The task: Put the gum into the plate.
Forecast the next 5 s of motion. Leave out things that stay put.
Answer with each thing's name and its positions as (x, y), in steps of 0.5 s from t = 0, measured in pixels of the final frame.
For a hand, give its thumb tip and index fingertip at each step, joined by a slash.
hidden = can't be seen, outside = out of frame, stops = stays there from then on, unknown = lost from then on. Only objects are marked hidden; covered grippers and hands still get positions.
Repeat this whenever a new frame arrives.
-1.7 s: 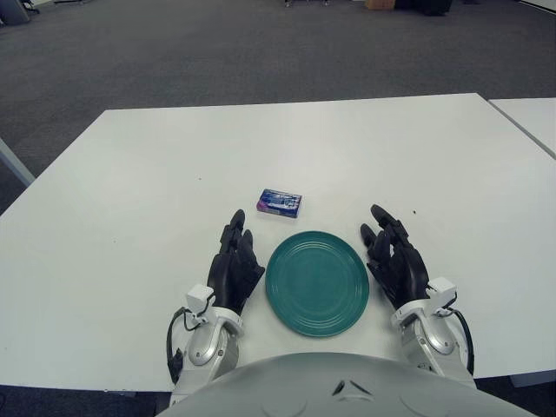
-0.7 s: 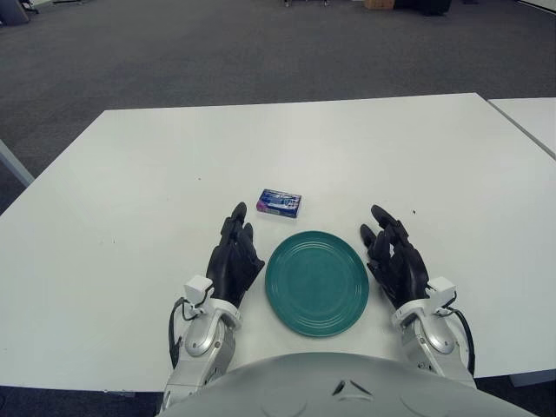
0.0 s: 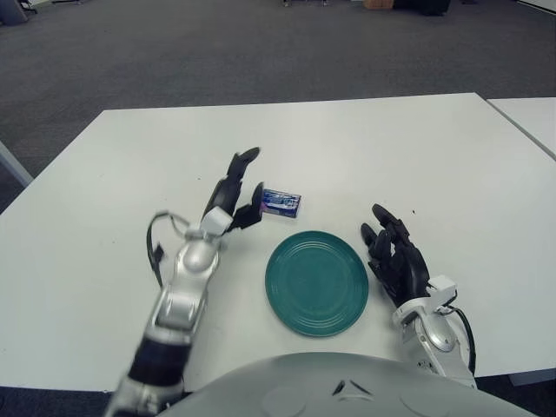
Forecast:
blue gum pack: (279, 203) (279, 203) (279, 202) (280, 202) (279, 199) (277, 197) (271, 193) (263, 167) (286, 183) (298, 229) (307, 268)
left robot hand: (261, 183)/(258, 149) (270, 196)/(270, 162) (278, 209)/(283, 176) (287, 222)/(295, 190) (284, 217)/(295, 186) (281, 214)/(294, 183) (275, 211)/(291, 178) (269, 186)/(286, 154) (297, 203)/(318, 176) (313, 247)/(341, 236) (321, 288)/(349, 286)

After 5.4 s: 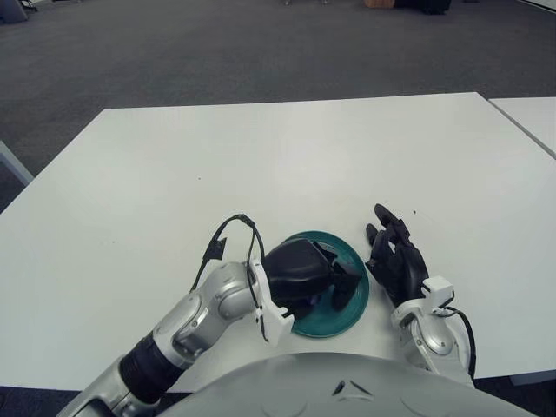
left robot hand: (310, 309)/(338, 308) (319, 318)/(345, 314) (322, 323)/(353, 297) (320, 328)/(363, 271) (316, 295)/(342, 225) (293, 236)/(285, 182) (251, 223)/(250, 194) (238, 223)/(238, 202) (234, 229)/(240, 210) (244, 229)/(247, 214) (251, 228)/(250, 213)

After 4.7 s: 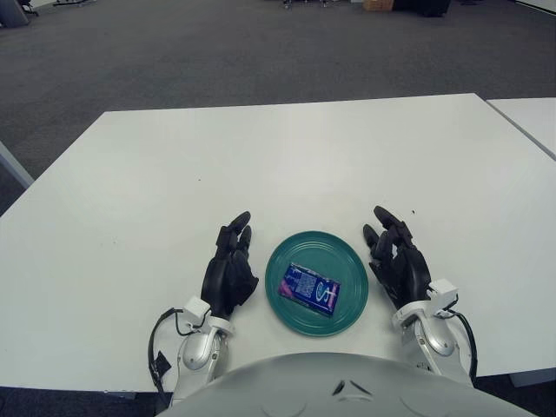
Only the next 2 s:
left robot hand: (248, 227)/(248, 213) (252, 229)/(251, 213) (255, 231)/(254, 214) stops
right robot hand: (366, 226)/(376, 208) (363, 226)/(371, 208) (359, 227)/(366, 208) stops

